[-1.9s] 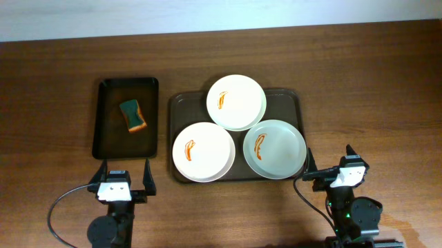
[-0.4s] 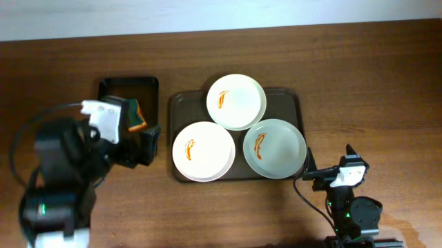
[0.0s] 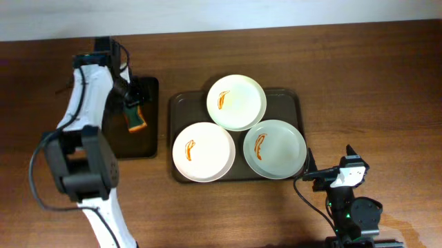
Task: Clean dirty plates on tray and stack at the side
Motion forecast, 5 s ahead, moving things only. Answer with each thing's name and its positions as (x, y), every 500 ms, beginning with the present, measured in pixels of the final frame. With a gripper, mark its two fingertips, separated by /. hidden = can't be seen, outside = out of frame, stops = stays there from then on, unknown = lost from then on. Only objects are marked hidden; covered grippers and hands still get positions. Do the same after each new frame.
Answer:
green and orange sponge: (133, 116) (133, 116) (126, 112) (124, 105) (122, 97) (122, 87) (124, 79) (123, 106) (142, 92) (216, 143) (215, 155)
robot's left gripper: (126, 111)/(151, 102) (129, 127)/(145, 121) (118, 105)/(135, 100) (121, 126)/(133, 125) (122, 119)/(132, 118) (130, 86)/(130, 86) (133, 104)/(133, 104) (109, 72)/(109, 72) (122, 68)/(122, 68) (217, 150)/(217, 150) (176, 121)/(208, 119)

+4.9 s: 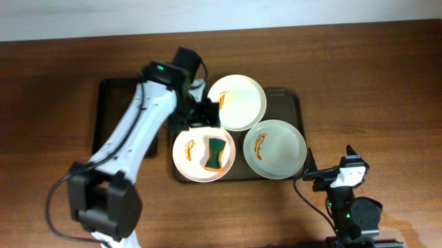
green and orange sponge: (215, 155) (215, 155) (215, 155) (215, 155) (215, 155) (215, 155) (215, 155) (215, 155) (213, 153) (207, 143) (191, 143)
robot's left gripper: (192, 131)/(221, 129) (154, 145)/(191, 142) (156, 142)/(192, 139) (156, 143)/(192, 139) (156, 142)/(192, 137) (156, 141)/(192, 137) (181, 156)/(207, 156) (199, 157)/(220, 159) (211, 155)/(211, 155) (168, 144)/(168, 144) (197, 150)/(197, 150)
robot's right gripper: (308, 149)/(345, 146) (284, 163)/(309, 148) (281, 143)/(306, 130) (237, 127)/(250, 125) (225, 144)/(236, 142) (226, 151)/(233, 150) (229, 151)/(229, 151) stops

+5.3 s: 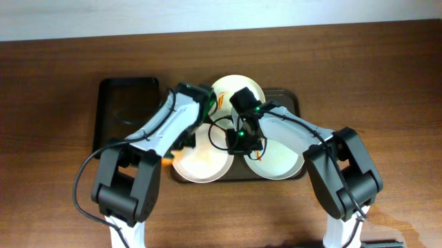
green and orange sponge: (173, 153) (150, 148) (148, 146) (151, 145) (154, 143) (168, 146) (184, 149) (193, 150) (186, 145) (158, 135) (161, 138)
pale pink plate: (202, 153) (208, 117) (234, 111) (324, 116) (343, 118) stops
cream plate: (235, 103) (235, 103) (235, 103) (235, 103) (233, 105) (222, 120) (208, 139) (198, 151) (196, 152) (206, 146) (266, 132)
pale blue-green plate: (274, 149) (274, 149) (274, 149) (274, 149) (274, 149) (274, 150) (273, 150) (269, 151) (262, 154) stops
large dark tray: (236, 136) (236, 136) (236, 136) (236, 136) (236, 136) (236, 136) (236, 136) (232, 137) (226, 139) stops
robot's left gripper: (165, 148)/(165, 148) (145, 138)/(145, 138) (144, 142)/(144, 142) (148, 142)/(148, 142) (151, 139)/(151, 139) (152, 136)/(152, 136) (197, 150)/(197, 150) (161, 155)/(161, 155) (190, 150)/(190, 150) (148, 127)/(148, 127) (157, 140)/(157, 140)
robot's right gripper: (229, 154)/(229, 154) (238, 113)/(238, 113) (263, 110)/(263, 110) (366, 113)/(372, 119) (250, 105)/(270, 104) (225, 137)/(225, 137) (226, 151)/(227, 151) (217, 154)/(218, 154) (222, 154)/(223, 154) (225, 135)/(225, 135) (251, 81)/(251, 81)

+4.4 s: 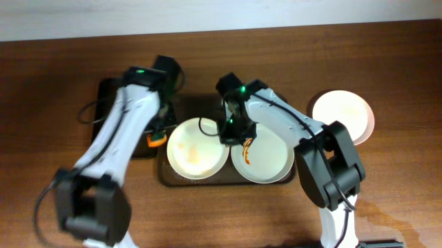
green and orange sponge: (157, 134) (161, 138) (165, 141) (170, 141) (174, 143) (174, 143) (176, 143) (208, 149) (216, 148) (223, 146) (191, 139)
cream plate: (198, 148) (258, 134) (319, 120) (344, 117) stops
pale blue-green plate: (262, 154) (262, 154) (262, 154) (262, 154) (261, 153) (243, 147) (241, 147) (217, 155) (217, 155) (216, 155) (238, 133)
robot's left gripper: (153, 132)/(153, 132) (155, 141)/(155, 141) (159, 142)/(159, 142) (167, 138)/(167, 138) (171, 140)/(171, 140) (171, 139)/(171, 139) (171, 139)/(171, 139) (209, 147)/(209, 147) (186, 151)/(186, 151) (223, 146)/(223, 146) (154, 136)/(154, 136)
robot's right gripper: (224, 145)/(224, 145) (249, 84)/(249, 84) (358, 91)/(358, 91) (317, 116)/(340, 128) (282, 159)/(299, 164) (248, 173)/(262, 174) (267, 151)/(273, 153) (243, 154)/(244, 154) (241, 156)/(241, 156) (243, 158)/(243, 158) (246, 159)/(246, 159)

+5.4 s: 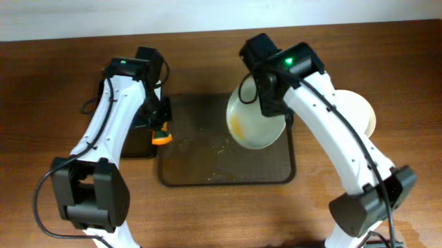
green and orange sponge: (162, 132) (171, 134) (171, 132) (164, 117) (151, 120) (139, 122) stops
pale blue-green plate: (257, 114) hidden (335, 110) (343, 116) stops
robot's left gripper: (160, 129)/(160, 129) (169, 132)/(169, 132) (170, 130)/(170, 130) (161, 115)/(161, 115) (124, 118)/(132, 115) (104, 114)/(136, 102) (104, 114)/(137, 101) (104, 114)/(137, 101) (104, 114)/(137, 101) (96, 114)/(131, 101) (99, 152)/(140, 146)
robot's right gripper: (283, 104)/(284, 104) (311, 73)/(311, 73) (363, 121)/(363, 121) (295, 118)/(322, 127) (220, 141)/(252, 139) (245, 176)/(284, 164) (294, 153)/(324, 153) (295, 154)/(326, 147) (309, 149)/(347, 146) stops

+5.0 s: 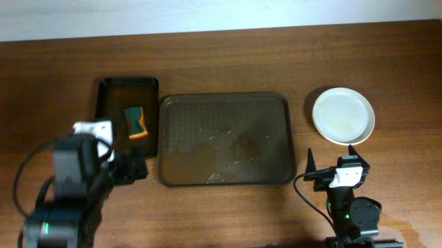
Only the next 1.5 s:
robot's left gripper: (99, 152)/(140, 146) (103, 154)/(144, 154) (98, 165)/(135, 158) (99, 164)/(137, 159)

